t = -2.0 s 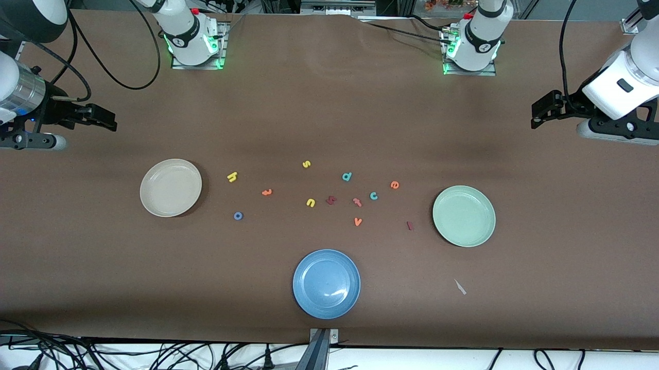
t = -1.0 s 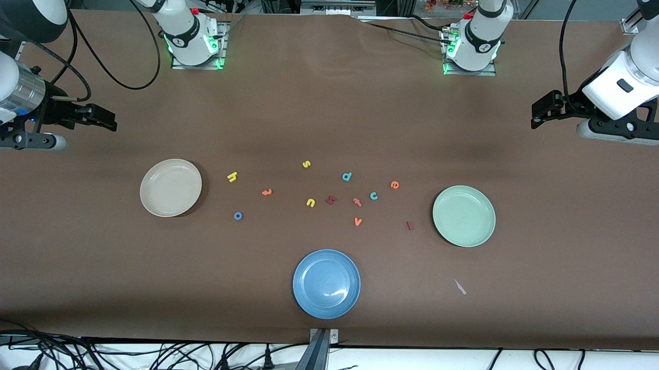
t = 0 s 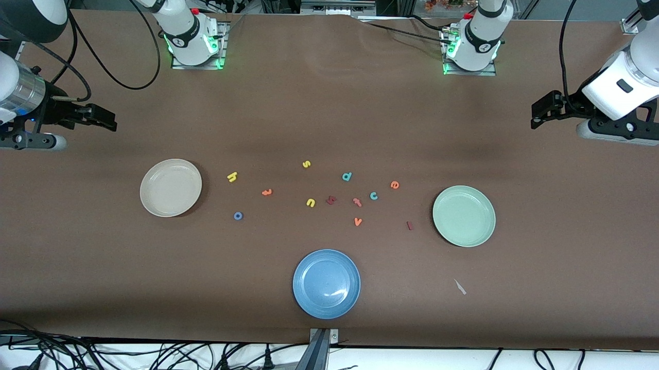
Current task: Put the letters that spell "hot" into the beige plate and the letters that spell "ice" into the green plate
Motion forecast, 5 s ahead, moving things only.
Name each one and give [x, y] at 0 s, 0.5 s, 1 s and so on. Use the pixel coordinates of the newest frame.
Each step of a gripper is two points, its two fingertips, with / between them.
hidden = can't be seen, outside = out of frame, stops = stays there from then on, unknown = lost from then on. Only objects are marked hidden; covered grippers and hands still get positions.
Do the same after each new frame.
robot's left gripper: [533, 126]/[574, 131] [533, 126]/[574, 131] [533, 126]/[574, 131] [533, 126]/[574, 131] [533, 126]/[574, 131] [532, 126]/[574, 131] [532, 127]/[573, 132] [519, 132]/[559, 138] [454, 149]/[490, 157] [391, 168]/[423, 170] [367, 181]/[396, 184]
robot's right gripper: [76, 126]/[114, 128] [76, 126]/[114, 128] [76, 126]/[114, 128] [76, 126]/[114, 128] [76, 126]/[114, 128] [84, 124]/[121, 127] [121, 127]/[154, 138] [170, 137]/[195, 154] [211, 147]/[226, 169] [220, 156]/[231, 178] [228, 164]/[237, 185]

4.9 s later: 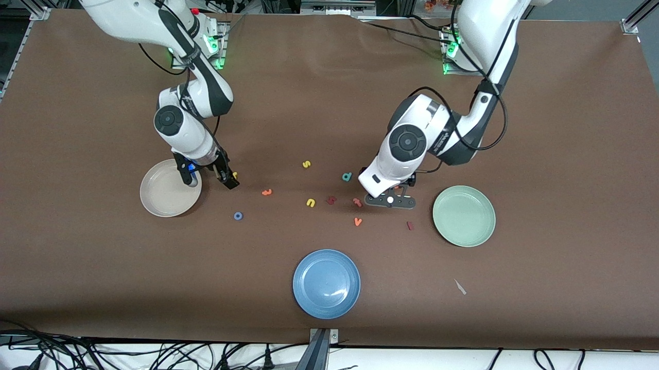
yellow letter h: [232, 177] [232, 177] [232, 177] [233, 178] [230, 170] [204, 161] [182, 159] hidden [187, 182] hidden hidden
robot's left gripper: [368, 181]/[398, 184] [362, 191]/[385, 193] [365, 193]/[378, 194] [364, 195]/[377, 197] [367, 196]/[374, 197] [377, 195]/[384, 195] [419, 206]/[425, 209] [455, 214]/[461, 217] [449, 210]/[457, 215] [441, 207]/[464, 223] [416, 198]/[441, 210]
robot's right gripper: [227, 163]/[236, 184] [228, 167]/[235, 186] [230, 172]/[235, 186] [232, 177]/[235, 185] [232, 171]/[236, 177] [192, 160]/[199, 164] [179, 161]/[186, 164] [172, 169]/[179, 171] [163, 173]/[181, 180] [176, 185]/[200, 197] [205, 196]/[230, 206]

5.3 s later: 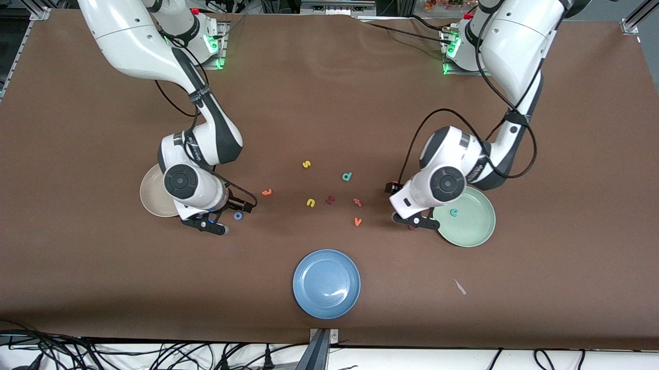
robot's left gripper: [392, 190]/[419, 196] [387, 186]/[404, 189] [382, 181]/[398, 183] [387, 183]/[401, 184] [388, 184]/[398, 185] [395, 184]/[402, 185] [436, 189]/[444, 192] [467, 202]/[474, 206] [464, 205]/[475, 212] [457, 200]/[482, 216] [420, 199]/[449, 208]
robot's right gripper: [219, 200]/[245, 208] [221, 210]/[248, 213] [222, 215]/[249, 218] [223, 214]/[249, 217] [224, 211]/[250, 214] [229, 212]/[247, 214] [232, 212]/[245, 214] [234, 213]/[243, 214] [236, 213]/[243, 214] [230, 209]/[238, 210] [193, 201]/[200, 203]

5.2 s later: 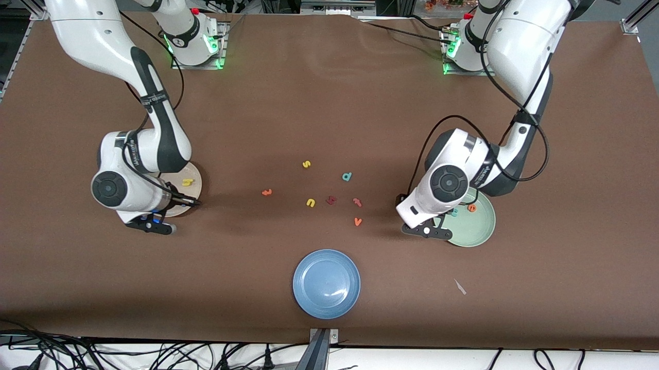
robot's left gripper: [404, 205]/[434, 210] [394, 219]/[422, 215] [397, 221]/[413, 219] [401, 227]/[414, 226] [406, 226]/[409, 226] [414, 224]/[416, 224] [444, 218]/[446, 218] [455, 222]/[457, 222] [452, 225]/[454, 225] [448, 223]/[468, 224] [465, 202]/[502, 205]
robot's right gripper: [181, 199]/[189, 200] [170, 193]/[177, 195] [163, 190]/[179, 195] [193, 190]/[211, 205] [241, 189]/[253, 210] [253, 188]/[258, 212] [264, 181]/[269, 206] [266, 183]/[271, 203] [268, 191]/[271, 200] [269, 193]/[270, 198] [249, 187]/[253, 190]

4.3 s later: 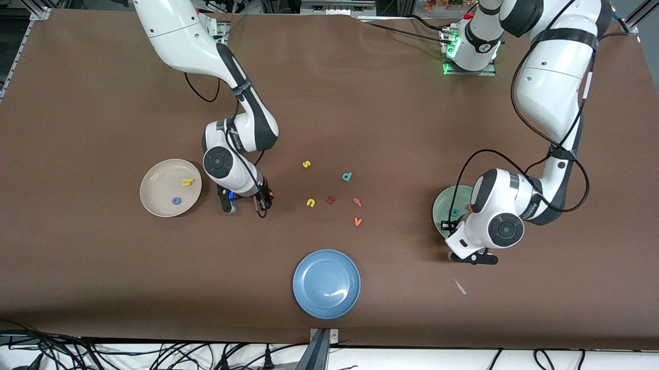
orange letter t: [269, 193] hidden hidden [174, 179] [178, 186] [192, 196] stops
robot's left gripper: [448, 225]/[459, 226] [454, 216]/[487, 219] [477, 187]/[516, 193] [511, 150]/[550, 155] [540, 143]/[580, 148] [544, 143]/[585, 148] [543, 141]/[585, 146] [544, 137]/[585, 143] stops
robot's right gripper: [269, 192]/[270, 198] [262, 192]/[265, 196] [223, 183]/[228, 186] [180, 174]/[186, 175] [168, 179]/[177, 179] [167, 178]/[193, 183] [172, 178]/[196, 189] [165, 176]/[190, 187] [128, 163]/[157, 168] [89, 117]/[126, 120] [72, 119]/[109, 122]

